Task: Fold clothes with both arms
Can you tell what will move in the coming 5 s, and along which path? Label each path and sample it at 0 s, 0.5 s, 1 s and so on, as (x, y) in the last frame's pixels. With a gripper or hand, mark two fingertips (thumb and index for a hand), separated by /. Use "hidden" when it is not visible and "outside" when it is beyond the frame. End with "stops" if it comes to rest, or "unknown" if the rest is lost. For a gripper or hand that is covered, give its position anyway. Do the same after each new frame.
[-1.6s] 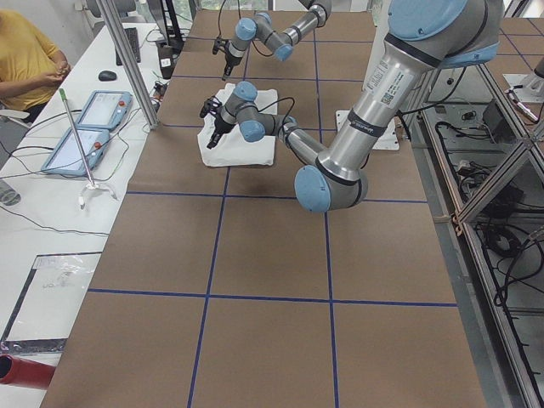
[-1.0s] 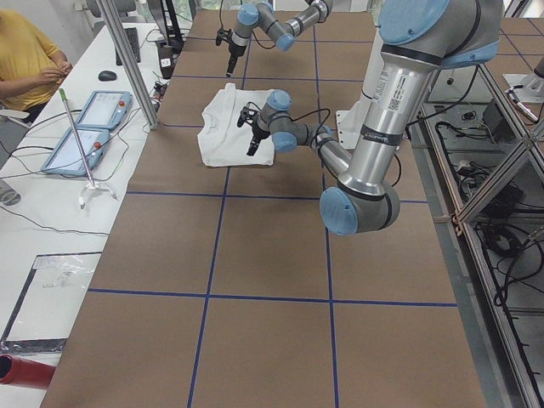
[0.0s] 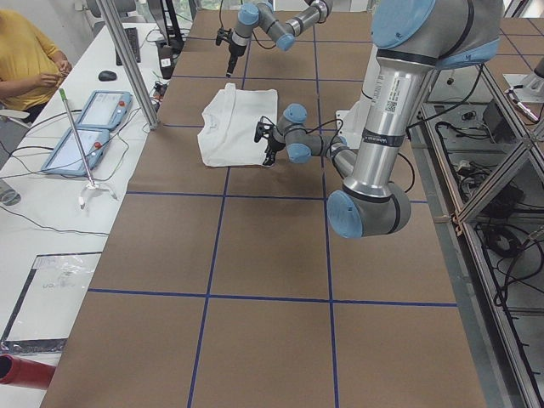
white shirt: (239, 129) (239, 129) (239, 129) (239, 128) (230, 143) (223, 151) (217, 155) (216, 156) (216, 157) (216, 157) (220, 153)
robot's left gripper: (264, 164)/(266, 153) (265, 168)/(267, 157) (266, 161)/(266, 160) (265, 161)/(266, 161) (229, 178)/(229, 177) (183, 187)/(183, 187) (174, 181)/(175, 180) (180, 178)/(191, 167) (183, 181)/(195, 168) stops
robot's right gripper: (229, 78)/(232, 67) (228, 78)/(232, 66) (228, 77)/(231, 66) (229, 78)/(232, 66) (229, 78)/(232, 67) (230, 80)/(233, 69) (232, 83)/(235, 71) (241, 98)/(247, 88) (246, 117)/(254, 109) (248, 123)/(254, 116) (250, 123)/(254, 118)

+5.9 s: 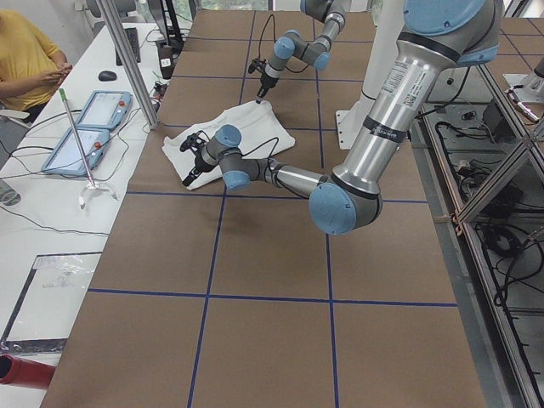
white shirt: (230, 142) (241, 137) (252, 133) stops
hand on the left: (60, 71)/(66, 73) (59, 70)/(65, 73) (57, 69)/(63, 72) (56, 68)/(62, 72) (55, 69)/(61, 72) (55, 72)/(61, 76) (55, 77)/(61, 82) (55, 80)/(61, 84) (55, 79)/(61, 83) (56, 73)/(62, 77) (57, 70)/(62, 74)
robot's right gripper: (258, 105)/(258, 105) (275, 97)/(276, 97) (295, 106)/(295, 106) (297, 108)/(299, 105) (287, 104)/(290, 93) (283, 114)/(283, 100) (285, 126)/(284, 111) (289, 125)/(288, 109) (293, 126)/(291, 110) (293, 120)/(290, 104) (290, 116)/(288, 99)

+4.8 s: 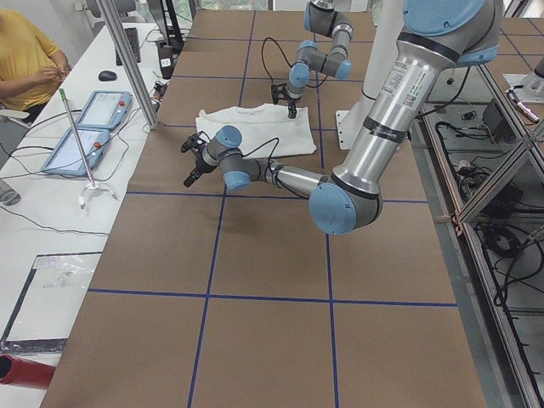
hand on the left: (57, 69)/(63, 73) (56, 71)/(62, 75) (55, 73)/(60, 77) (55, 74)/(60, 78) (55, 74)/(60, 79) (55, 77)/(60, 82) (55, 80)/(60, 84) (56, 77)/(61, 81) (57, 74)/(62, 78) stops
robot's left gripper: (186, 185)/(199, 171) (186, 185)/(199, 172) (187, 186)/(199, 172) (187, 181)/(199, 168) (209, 169)/(220, 153) (242, 150)/(252, 132) (256, 153)/(263, 134) (280, 152)/(284, 134) (302, 154)/(304, 138) (309, 156)/(310, 140) (309, 152)/(310, 144)
robot's right gripper: (291, 117)/(288, 101) (291, 107)/(288, 91) (291, 93)/(288, 76) (283, 93)/(280, 79) (283, 88)/(280, 78) (281, 83)/(280, 75) (283, 84)/(283, 76) (284, 87)/(286, 79) stops

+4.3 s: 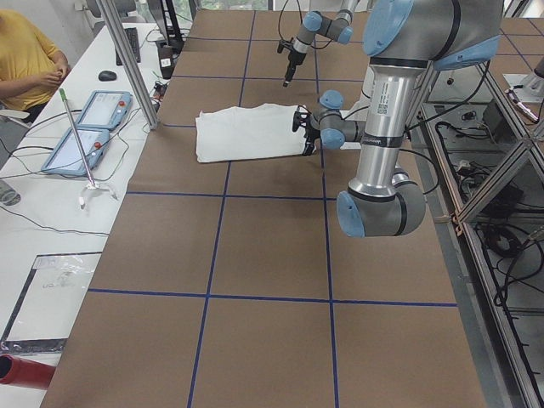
hand on the left: (57, 72)/(62, 76) (57, 71)/(62, 76) (56, 71)/(61, 75) (55, 71)/(60, 75) (54, 72)/(59, 76) (54, 75)/(58, 79) (51, 73)/(55, 77) (46, 66)/(51, 69) (41, 59)/(46, 61) outside outside
robot's left gripper: (307, 156)/(309, 140) (309, 154)/(310, 142) (309, 153)/(310, 144) (309, 152)/(309, 146) (307, 148)/(307, 148) (305, 146)/(305, 146) stops
robot's right gripper: (285, 88)/(287, 80) (285, 88)/(287, 80) (286, 88)/(287, 80) (286, 89)/(287, 80) (286, 91)/(288, 83) (294, 105)/(300, 98) (299, 111)/(306, 104) (300, 112)/(308, 106) (301, 115)/(308, 109) (301, 115)/(307, 111) (303, 115)/(303, 115)

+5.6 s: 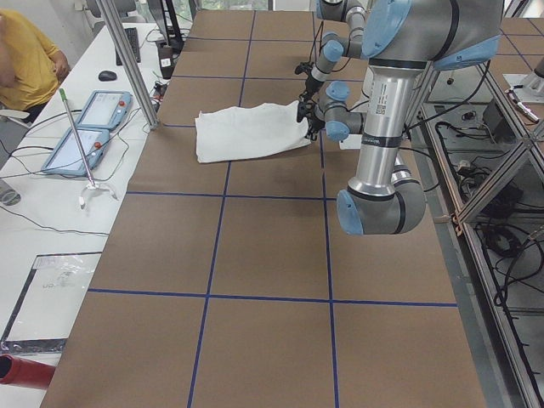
white shirt: (252, 132) (262, 129) (271, 126) (267, 128) (263, 130) (259, 132) (255, 134) stops
robot's left gripper: (306, 138)/(306, 138) (315, 118)/(315, 118) (317, 104)/(317, 103) (290, 106)/(291, 106) (256, 114)/(257, 114) (237, 133)/(237, 133) (234, 141)/(234, 141) (233, 140)/(235, 136) (234, 143)/(242, 130) stops
robot's right gripper: (300, 110)/(300, 110) (313, 90)/(314, 90) (318, 80)/(319, 80) (301, 78)/(301, 78) (277, 85)/(277, 84) (252, 100)/(252, 100) (244, 107)/(244, 107) (240, 108)/(241, 107) (239, 109)/(248, 101) (243, 115)/(252, 107) (246, 115)/(250, 110)

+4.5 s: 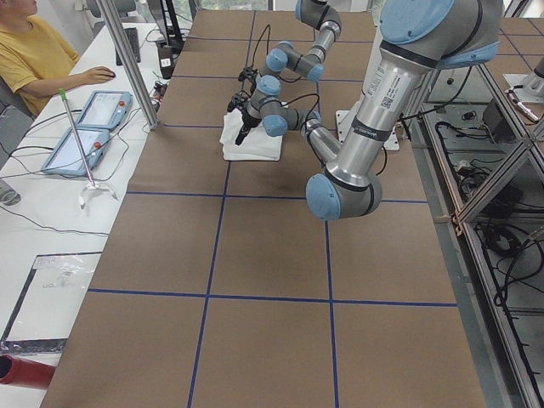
robot's left gripper: (237, 144)/(246, 131) (237, 144)/(246, 131) (237, 144)/(245, 130) (238, 146)/(246, 132) (237, 147)/(244, 133) (230, 148)/(235, 134) (227, 146)/(229, 137) (222, 140)/(222, 139) (221, 144)/(221, 144) (221, 152)/(223, 147) (212, 164)/(225, 151)
robot's right gripper: (243, 115)/(252, 107) (246, 115)/(250, 110) (244, 109)/(244, 108) (234, 107)/(236, 105) (227, 106)/(234, 97) (232, 90)/(237, 79) (235, 86)/(239, 76) (235, 86)/(239, 76) (235, 87)/(240, 76) (235, 86)/(240, 76) (239, 67)/(240, 57)

